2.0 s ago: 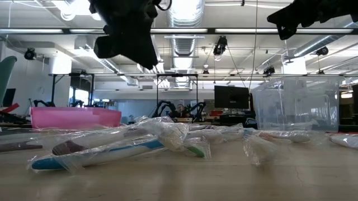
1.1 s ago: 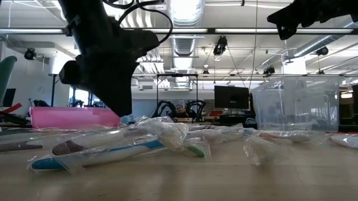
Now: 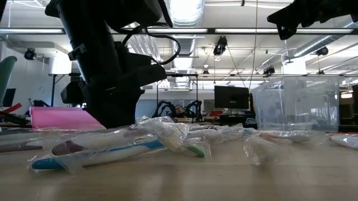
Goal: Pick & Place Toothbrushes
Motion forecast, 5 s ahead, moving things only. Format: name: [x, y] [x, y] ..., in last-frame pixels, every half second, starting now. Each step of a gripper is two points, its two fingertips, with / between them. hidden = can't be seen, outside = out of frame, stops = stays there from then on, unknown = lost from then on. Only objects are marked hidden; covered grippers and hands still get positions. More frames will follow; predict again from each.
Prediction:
wrapped green and white toothbrush: [128, 131] [128, 131] [131, 129] [134, 128] [131, 112] [124, 86] [115, 56] [106, 26] [74, 8] [40, 2] [13, 10]
robot's left gripper: [124, 142]/[130, 143] [126, 142]/[131, 142] [127, 142]/[131, 142] [131, 135]/[134, 135] [122, 115]/[124, 115] [120, 89]/[123, 89] [119, 59]/[121, 58] [98, 31]/[100, 29] [41, 4]/[42, 1] outside outside

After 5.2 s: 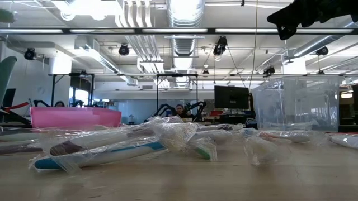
robot's left gripper: outside outside outside outside outside outside outside outside [53, 9]/[58, 2] outside [119, 8]/[124, 9]

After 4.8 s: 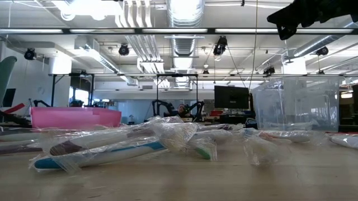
robot's left gripper: outside [120, 23]/[125, 25] [140, 51]/[144, 53] [149, 78]/[151, 78] [161, 92]/[161, 93] [168, 100]/[165, 101] [169, 100]/[166, 101] [167, 103]/[163, 103] [164, 117]/[159, 118] [164, 128]/[159, 130] [166, 128]/[162, 131]
robot's right gripper: [268, 19]/[268, 19] [267, 18]/[266, 18] [256, 19]/[256, 20] [245, 29]/[245, 29] [241, 23]/[241, 23] [240, 24]/[240, 24] [234, 37]/[234, 37] [230, 30]/[230, 30] stops

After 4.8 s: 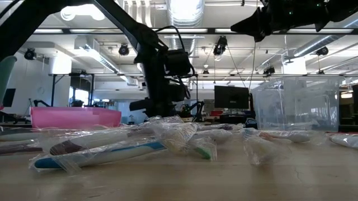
wrapped blue and white toothbrush: hidden hidden hidden [181, 120] [182, 81] [183, 41] [182, 29] [183, 24] [183, 22] [183, 22] [194, 23]
robot's left gripper: [166, 129]/[161, 131] [166, 129]/[162, 131] [166, 129]/[163, 130] [166, 118]/[165, 119] [187, 80]/[187, 80] [184, 49]/[184, 49] [181, 43]/[181, 42] [183, 35]/[183, 34] [184, 30]/[184, 29] [184, 32]/[184, 31] [185, 34]/[184, 29]
robot's right gripper: [230, 29]/[230, 29] [231, 27]/[231, 27] [231, 27]/[231, 27] [231, 27]/[231, 27] [231, 28]/[231, 28] [229, 31]/[229, 31] [206, 23]/[206, 26] [186, 20]/[187, 27] [179, 21]/[179, 28] [180, 21]/[180, 21] [181, 25]/[181, 25]

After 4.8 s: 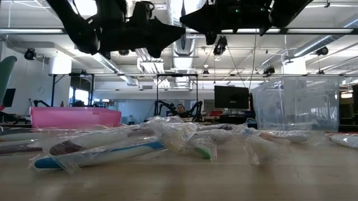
wrapped blue and white toothbrush: [183, 22] [209, 23] [235, 24] [260, 30] [273, 40] [277, 49] [279, 61] [281, 72] [284, 82] [288, 89] [292, 94]
robot's left gripper: [184, 32]/[184, 30] [185, 35]/[184, 28] [184, 35]/[183, 27] [183, 54]/[183, 42] [181, 64]/[181, 52] [180, 68]/[180, 55] [180, 68]/[180, 55] [183, 63]/[183, 51] stops
robot's right gripper: [180, 20]/[180, 20] [188, 19]/[188, 20] [225, 23]/[225, 24] [261, 34]/[262, 34] [271, 43]/[272, 43] [276, 51]/[277, 51] [281, 68]/[282, 68] [282, 81]/[283, 81] [285, 89]/[286, 89] [290, 91]/[290, 91] [295, 98]/[296, 98]

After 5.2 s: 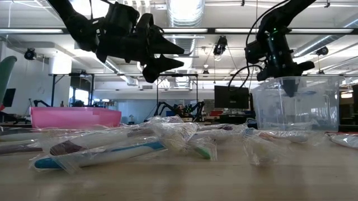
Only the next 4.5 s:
wrapped blue and white toothbrush: [292, 95] [295, 125] stops
robot's left gripper: [183, 63]/[183, 51] [183, 63]/[183, 51] [182, 63]/[183, 51] [182, 63]/[183, 51] [182, 63]/[183, 51] [182, 63]/[183, 51] [182, 63]/[183, 51] [175, 69]/[169, 58] [176, 64]/[163, 63] [178, 69]/[169, 69]
robot's right gripper: [292, 97]/[294, 97] [289, 98]/[295, 96] [270, 83]/[278, 83] [245, 51]/[249, 52] [231, 21]/[232, 22] [227, 11]/[227, 12] [230, 22]/[230, 23] [234, 30]/[234, 30] [233, 31]/[233, 31] [223, 46]/[224, 46]

